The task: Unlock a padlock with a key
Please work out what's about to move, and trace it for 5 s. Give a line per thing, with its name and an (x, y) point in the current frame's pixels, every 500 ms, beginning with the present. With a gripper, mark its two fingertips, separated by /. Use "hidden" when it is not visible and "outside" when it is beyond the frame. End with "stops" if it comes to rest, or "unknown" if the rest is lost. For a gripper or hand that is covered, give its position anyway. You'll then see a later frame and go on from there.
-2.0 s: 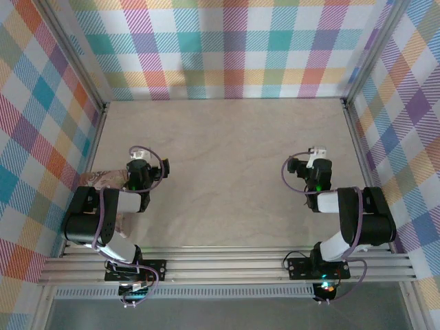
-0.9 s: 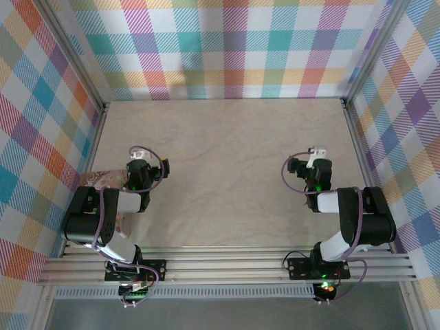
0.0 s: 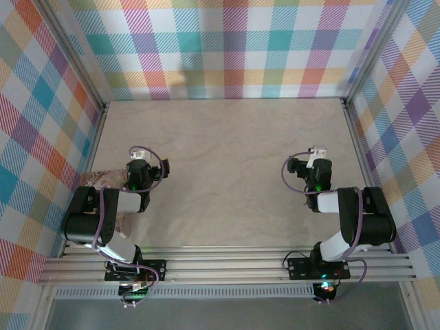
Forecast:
pink illustrated tin box: (102, 204) (102, 204) (102, 204) (110, 198) (136, 184) (177, 169) (177, 169) (177, 169) (184, 163) (210, 149) (243, 138)
small blue padlock: hidden (131, 204) (131, 204) (138, 199) (159, 191) (192, 186) (192, 186) (192, 186) (196, 182) (216, 169) (241, 158)
robot's left gripper: (138, 160)/(161, 159) (131, 155)/(155, 151) (92, 181)/(114, 165) (104, 188)/(124, 174) (137, 169)/(158, 160) (182, 152)/(204, 149) (145, 158)/(166, 148) (142, 188)/(158, 174) (158, 184)/(164, 177) (181, 158)/(186, 153) (214, 136)/(219, 133)
robot's right gripper: (297, 155)/(320, 157) (295, 152)/(319, 153) (284, 137)/(305, 139) (262, 150)/(282, 152) (264, 153)/(285, 155) (265, 153)/(285, 155) (237, 140)/(252, 141) (203, 147)/(215, 145) (208, 151)/(214, 151) (234, 145)/(239, 145) (266, 143)/(272, 145)

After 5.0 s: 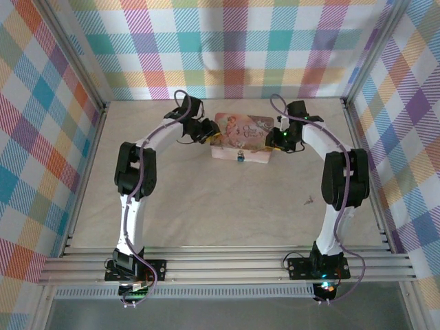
small metal keys on a ring: (309, 201) (309, 201) (309, 201) (308, 201) (307, 201) (303, 200) (302, 200) (302, 200) (297, 197) (289, 193) (259, 176)
robot's left gripper: (214, 136)/(220, 133) (214, 144)/(225, 138) (203, 149)/(219, 144) (199, 164)/(215, 159) (198, 164)/(214, 160) (197, 164)/(213, 160) (194, 165)/(211, 161) (194, 166)/(210, 163) (194, 166)/(210, 163) (194, 166)/(210, 162) (207, 154)/(219, 149)
robot's right gripper: (267, 143)/(272, 145) (265, 146)/(275, 149) (294, 152)/(305, 158) (302, 188)/(310, 193) (306, 194)/(314, 198) (305, 195)/(307, 196) (297, 188)/(297, 188) (299, 194)/(310, 200) (302, 199)/(305, 201) (289, 190)/(289, 190) (257, 168)/(257, 168)

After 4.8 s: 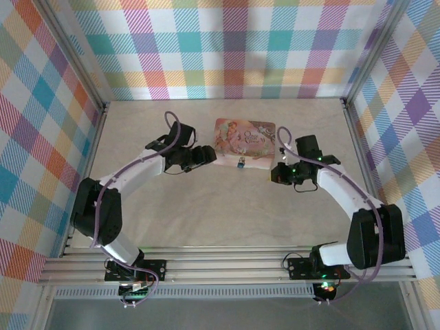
small metal keys on a ring: (271, 179) (241, 171) (235, 170) (233, 169) (233, 165) (234, 161) (237, 158) (239, 154) (239, 153) (238, 146) (239, 143)
robot's left gripper: (200, 162)/(214, 158) (219, 151)/(229, 146) (228, 155)/(234, 153) (230, 159)/(235, 157) (235, 155)/(235, 155) (242, 140)/(242, 140) (244, 144)/(244, 144) (246, 147)/(246, 147) (244, 144)/(246, 146) (227, 142)/(232, 141) (232, 139)/(235, 139)
robot's right gripper: (271, 176)/(271, 176) (242, 169)/(242, 169) (233, 169)/(234, 169) (234, 168)/(235, 168) (236, 169)/(240, 164) (245, 158)/(249, 153) (242, 155)/(244, 151) (241, 152)/(242, 151) (240, 150)/(240, 150) (241, 144)/(241, 144) (240, 142)/(240, 142)

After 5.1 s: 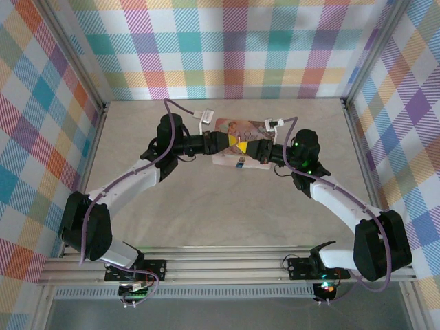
small metal keys on a ring: (239, 142) (239, 142) (239, 145) (240, 152) (241, 155) (241, 155) (240, 154) (239, 153) (238, 152) stops
robot's left gripper: (234, 140)/(236, 140) (237, 142)/(239, 142) (239, 143)/(239, 143) (238, 152)/(238, 152) (239, 156)/(239, 156) (240, 156)/(240, 156) (240, 151)/(241, 152) (216, 153)/(223, 156) (222, 139)/(226, 142) (233, 146)/(235, 148) (232, 145)/(234, 148)
robot's right gripper: (240, 142)/(240, 142) (240, 142)/(240, 142) (241, 143)/(241, 143) (248, 135)/(252, 134) (245, 146)/(247, 145) (243, 146)/(244, 145) (243, 144)/(243, 144) (248, 138)/(248, 138) (238, 142)/(238, 142) stops

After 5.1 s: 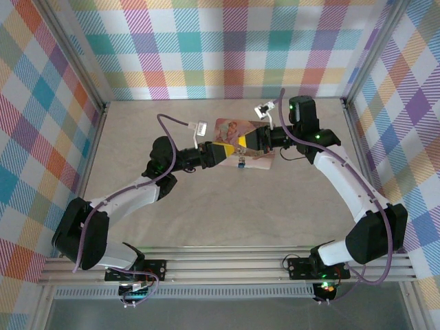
small metal keys on a ring: (239, 148) (240, 148) (240, 149) (240, 150) (240, 149) (240, 150) (241, 150) (241, 151) (240, 151) (235, 158) (223, 177)
robot's left gripper: (232, 145)/(234, 148) (238, 150)/(238, 151) (238, 151)/(238, 151) (238, 152)/(239, 152) (238, 151)/(238, 152) (238, 152)/(238, 152) (238, 151)/(238, 152) (237, 150)/(238, 151) (238, 150)/(238, 150) (233, 151)/(233, 151) (221, 172)/(221, 172)
robot's right gripper: (238, 139)/(238, 139) (238, 138)/(238, 138) (238, 138)/(238, 138) (239, 139)/(240, 139) (239, 139)/(239, 139) (240, 138)/(240, 138) (239, 138)/(240, 138) (239, 139)/(239, 139) (238, 139)/(238, 139) (237, 140)/(240, 138) (242, 150)/(250, 151)

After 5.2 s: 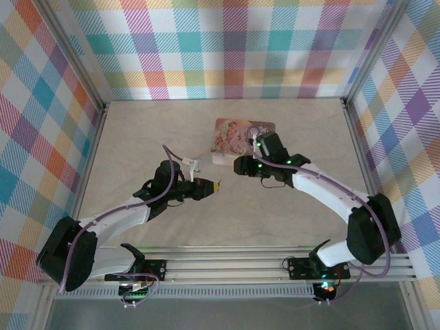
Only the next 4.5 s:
pink illustrated tin box: (244, 144) (244, 143) (244, 143) (244, 142) (244, 142) (244, 143) (242, 152) (236, 156) (232, 160) (232, 159)
small metal keys on a ring: (219, 185) (217, 187) (215, 190) (214, 192) (213, 193) (212, 194) (216, 193) (216, 192) (218, 190) (222, 185)
robot's left gripper: (216, 183)/(216, 183) (213, 190)/(213, 190) (212, 189)/(212, 189) (211, 190)/(211, 190) (210, 192)/(210, 192) (210, 193)/(210, 193) (214, 192)/(214, 192) (215, 191)/(215, 191) (216, 189)/(216, 189) (220, 186)/(220, 186)
robot's right gripper: (237, 164)/(247, 164) (233, 165)/(245, 166) (236, 161)/(247, 162) (238, 163)/(245, 164) (237, 162)/(245, 162) (238, 162)/(243, 162) (236, 170)/(241, 170) (230, 177)/(235, 178) (229, 174)/(233, 175) (228, 174)/(232, 175)

